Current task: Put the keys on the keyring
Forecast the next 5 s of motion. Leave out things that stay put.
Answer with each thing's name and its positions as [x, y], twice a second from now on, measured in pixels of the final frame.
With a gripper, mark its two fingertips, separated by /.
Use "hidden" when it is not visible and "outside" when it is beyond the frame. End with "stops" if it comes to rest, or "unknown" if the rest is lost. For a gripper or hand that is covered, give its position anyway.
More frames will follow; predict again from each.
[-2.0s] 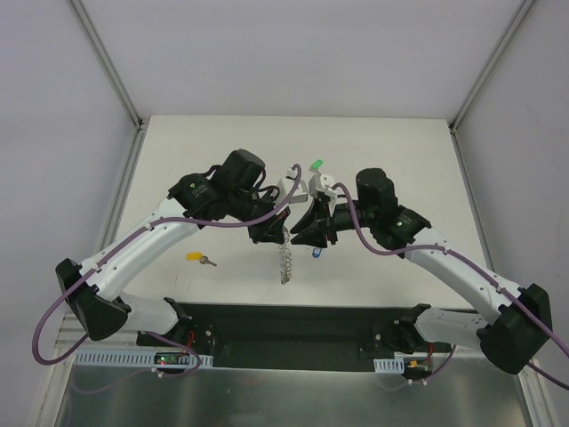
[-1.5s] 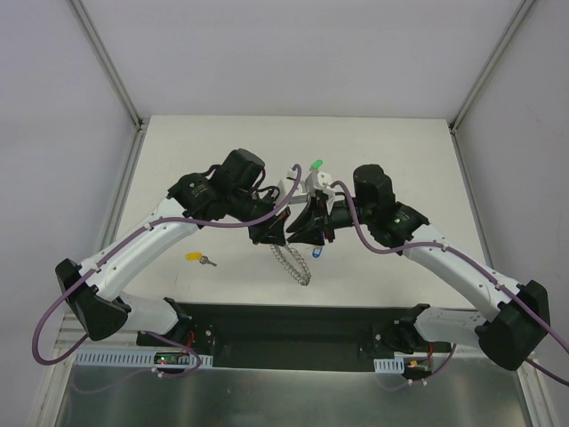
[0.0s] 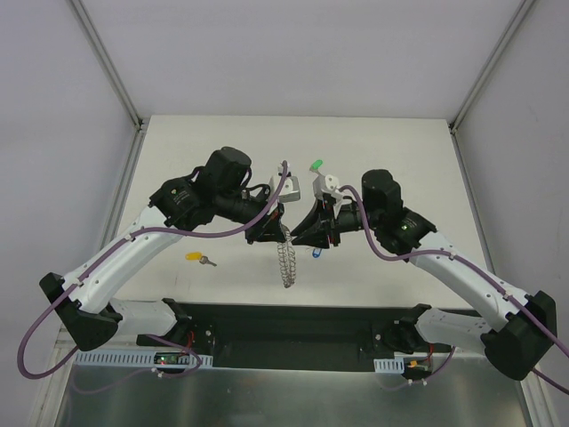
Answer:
large metal keyring with small rings: [286, 256] [287, 258] [288, 257] [289, 255] [289, 239] [288, 230] [287, 227] [287, 229] [287, 230] [285, 232] [277, 235]
robot's left gripper: [289, 237]/[289, 239] [289, 238]/[290, 239] [290, 239]/[290, 240] [288, 233]/[289, 240] [271, 217]/[277, 232] [274, 200]/[279, 214] [281, 207]/[282, 219] [284, 206]/[284, 214] [284, 208]/[284, 212] [283, 212]/[283, 214] [269, 223]/[269, 224]
robot's right gripper: [291, 241]/[291, 235] [290, 241]/[289, 236] [287, 240]/[287, 237] [287, 238]/[287, 238] [290, 220]/[290, 220] [290, 208]/[290, 208] [289, 206]/[289, 206] [288, 207]/[288, 207] [287, 207]/[287, 207] [286, 212]/[289, 200] [303, 211]/[324, 196]

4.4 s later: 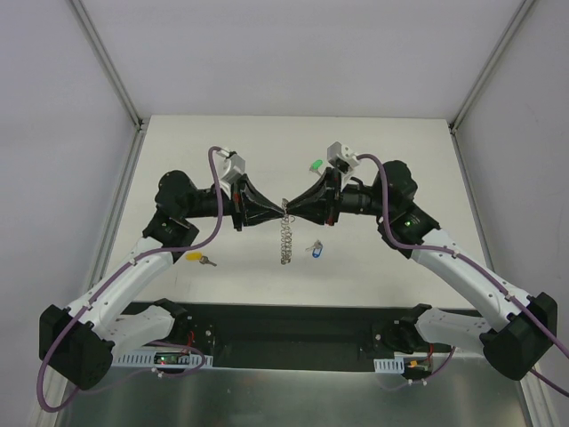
large metal keyring with small rings: [286, 231] [278, 234] [269, 237] [262, 240] stops
key with blue tag: [316, 250] [316, 250] [316, 250] [316, 250] [316, 250] [316, 250] [316, 250] [326, 211] [341, 254] [337, 265] [325, 256]
robot's left gripper: [284, 211]/[284, 212] [271, 221]/[271, 222] [258, 220]/[259, 221] stops
robot's right gripper: [286, 209]/[287, 205] [302, 208]/[321, 191] [310, 240]/[328, 234] [317, 244]/[323, 242] [319, 244]/[322, 242] [318, 239]/[319, 238] [318, 241]/[320, 241] [326, 213]/[326, 213] [347, 250]/[347, 250] [339, 256]/[339, 256] [324, 247]/[329, 245]

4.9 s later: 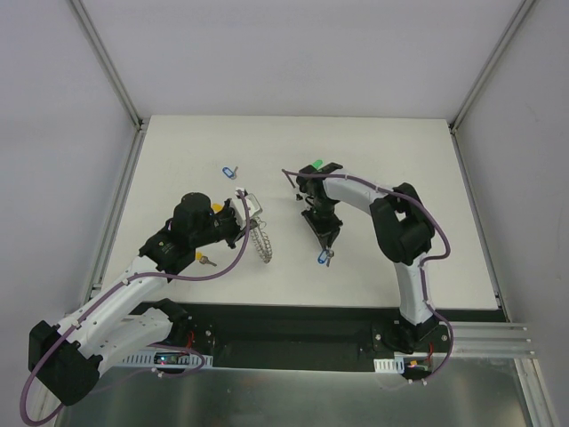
large metal keyring with small rings: [260, 240] [261, 241] [261, 241] [261, 241] [260, 240] [258, 239] [255, 238] [250, 239] stops
key with blue tag: [325, 256] [325, 257] [320, 258] [309, 252] [306, 250] [305, 250] [304, 251] [303, 250] [301, 250] [293, 249] [288, 248]
robot's left gripper: [258, 221]/[259, 222] [258, 223]/[259, 224] [258, 223]/[259, 224] [259, 223]/[259, 224] [258, 222]/[259, 223] [255, 223]/[256, 224] [250, 219]/[251, 220] [246, 219]/[246, 220] stops
robot's right gripper: [325, 248]/[329, 246] [322, 239]/[335, 235] [320, 258]/[334, 256] [289, 238]/[302, 236] [317, 240]/[322, 232] [320, 247]/[323, 238] [318, 252]/[320, 243] [317, 251]/[319, 244] [313, 251]/[315, 244] [307, 253]/[311, 244] [295, 254]/[300, 245]

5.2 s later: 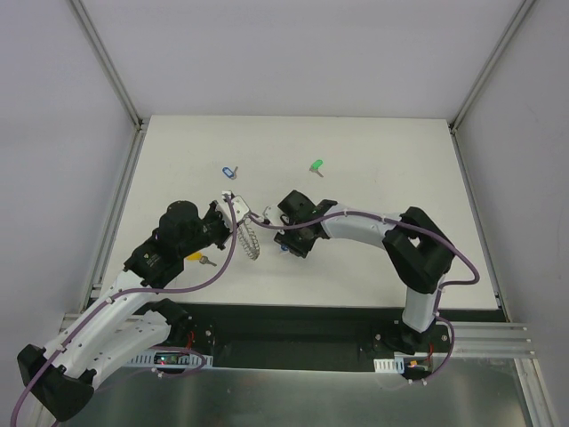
large metal keyring with small rings: [248, 238] [249, 238] [249, 238] [248, 238] [249, 238] [253, 244] [266, 251] [290, 259] [305, 257] [312, 255] [301, 238]
key with blue tag: [287, 247] [287, 247] [287, 247] hidden [297, 243] [301, 233] [308, 228] [315, 230] [321, 232] [320, 228] [319, 227]
robot's left gripper: [243, 217]/[244, 218] [243, 217]/[244, 218] [243, 217]/[244, 218] [243, 218]/[243, 219] [243, 219]/[243, 220] [244, 220]/[245, 221] [265, 229]/[265, 231] [288, 233]/[288, 234] [300, 234]/[300, 235] [307, 230]/[307, 231] [310, 227]/[310, 229]
robot's right gripper: [297, 254]/[301, 245] [299, 252]/[301, 246] [299, 253]/[301, 247] [299, 249]/[299, 248] [304, 246]/[304, 246] [304, 240]/[304, 240] [307, 226]/[307, 226] [316, 231]/[316, 231] [325, 231]/[325, 231] [323, 226]/[323, 226] [321, 224]/[321, 224]

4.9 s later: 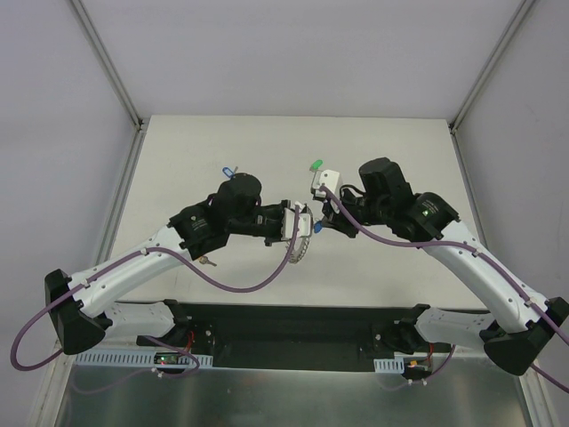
large metal keyring with small rings: [300, 236] [304, 245] [314, 251] [312, 249] [312, 243] [314, 239] [313, 243] [307, 248] [311, 245] [313, 251] [308, 250]
key with blue tag: [319, 226] [320, 231] [323, 233] [322, 234] [322, 235] [323, 237] [323, 238] [322, 238] stops
robot's right gripper: [322, 223]/[322, 223] [324, 228]/[324, 228] [325, 232]/[325, 232] [325, 232]/[325, 232] [324, 232]/[324, 232] [326, 234]/[326, 234] stops

